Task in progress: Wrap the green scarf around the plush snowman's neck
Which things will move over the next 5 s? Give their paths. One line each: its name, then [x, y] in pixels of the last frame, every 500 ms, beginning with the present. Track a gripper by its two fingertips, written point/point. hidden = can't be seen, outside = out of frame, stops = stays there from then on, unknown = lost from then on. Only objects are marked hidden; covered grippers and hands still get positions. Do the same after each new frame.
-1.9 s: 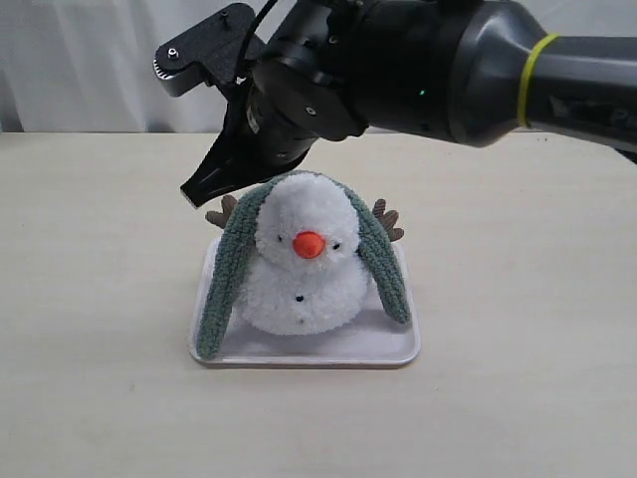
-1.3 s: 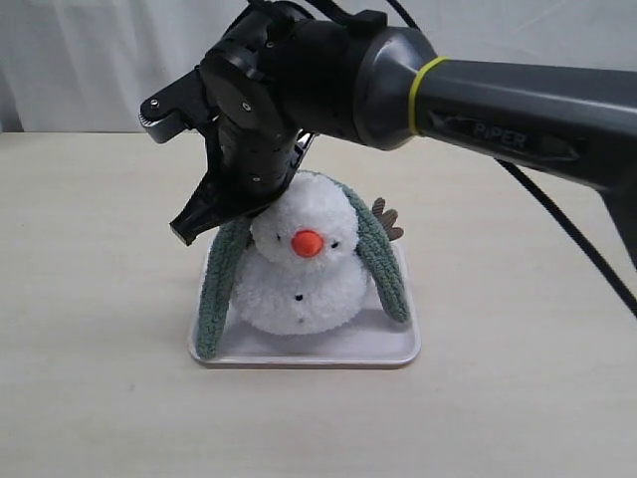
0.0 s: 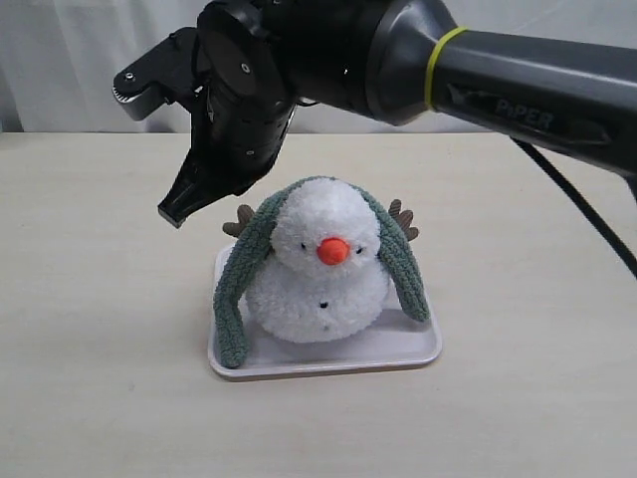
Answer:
robot's right gripper: [228, 189]/[231, 186] [267, 194]/[277, 181] [271, 220]/[281, 206] [273, 239]/[283, 225] [269, 218]/[279, 204] [286, 142]/[302, 126] [410, 199]/[465, 160] [378, 282]/[422, 246] [401, 299]/[442, 267] [410, 295]/[414, 292] [406, 311]/[409, 309]

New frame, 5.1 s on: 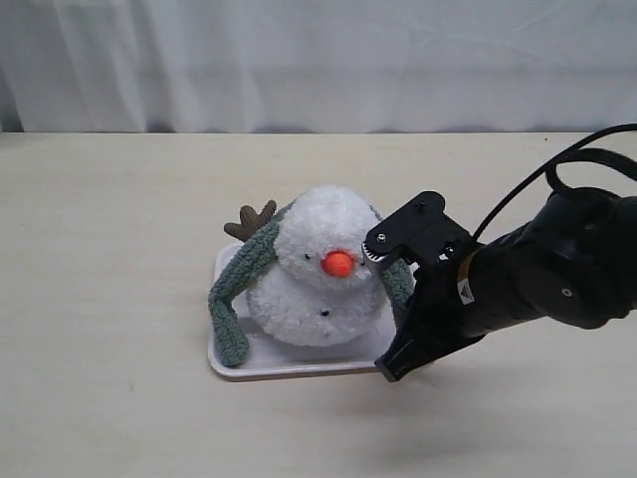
green scarf: [317, 281] [318, 285] [318, 289] [318, 283] [318, 283] [318, 283] [318, 283] [318, 283] [318, 283] [320, 281] [340, 285]
robot's right gripper: [412, 323]/[415, 320] [416, 337]/[419, 334] [413, 350]/[416, 347] [397, 322]/[434, 292] [362, 332]/[412, 305] [239, 398]/[294, 360] [171, 356]/[224, 324] [200, 357]/[249, 327] [231, 348]/[236, 344] [254, 327]/[258, 324] [298, 361]/[302, 357]

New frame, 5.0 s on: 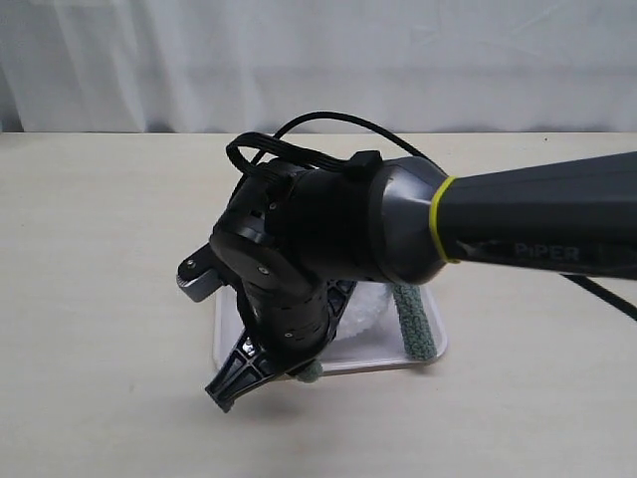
green scarf: [340, 285] [351, 284] [362, 283] [370, 282] [367, 281] [364, 281] stops
white plush snowman: [327, 265] [334, 266] [341, 268] [346, 269] [346, 267] [345, 265] [344, 264] [344, 264] [344, 264] [344, 260] [343, 256]
white rectangular tray: [327, 310] [331, 312] [335, 315] [337, 317] [337, 317] [337, 317] [337, 317] [337, 317] [337, 317] [341, 308] [345, 300]
robot's right gripper: [298, 361]/[302, 357] [339, 363]/[342, 359] [365, 344]/[368, 340] [406, 364]/[409, 359] [396, 373]/[416, 337] [337, 367]/[373, 325] [253, 456]/[261, 436] [265, 424]/[267, 419] [246, 456]/[248, 451] [262, 429]/[264, 424] [263, 381]/[265, 377]

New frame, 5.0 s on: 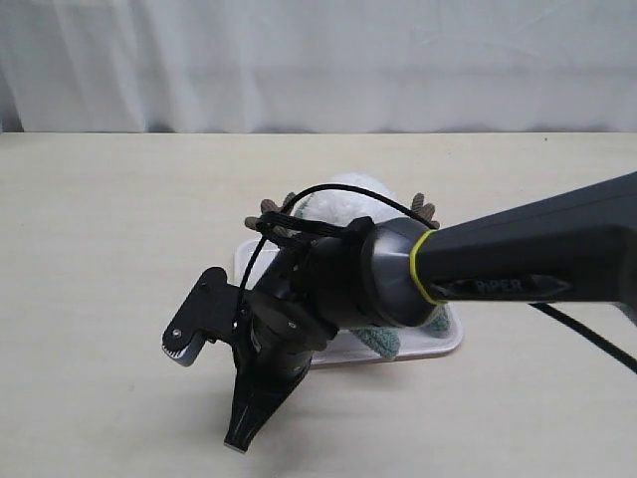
green scarf: [362, 277] [362, 277] [362, 277] [362, 277] [362, 277] [362, 277] [362, 276] [356, 281] [349, 285] stops
robot's right gripper: [263, 381]/[265, 377] [247, 392]/[249, 388] [311, 301]/[314, 297] [437, 292]/[489, 266] [402, 293]/[449, 268] [401, 324]/[436, 300] [427, 278]/[431, 276] [397, 319]/[401, 317] [386, 320]/[390, 318] [387, 335]/[390, 334] [362, 341]/[400, 327]

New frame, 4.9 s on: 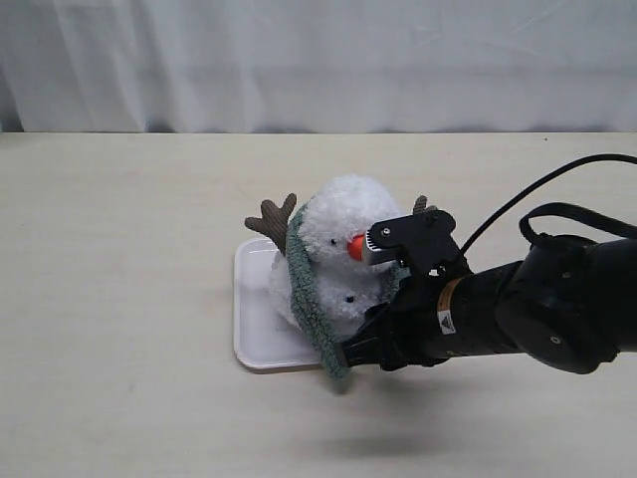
robot's right gripper: [364, 339]/[397, 327] [376, 359]/[422, 341] [397, 306]/[449, 289] [469, 231]/[483, 227] [579, 200]/[584, 198] outside outside outside outside stops

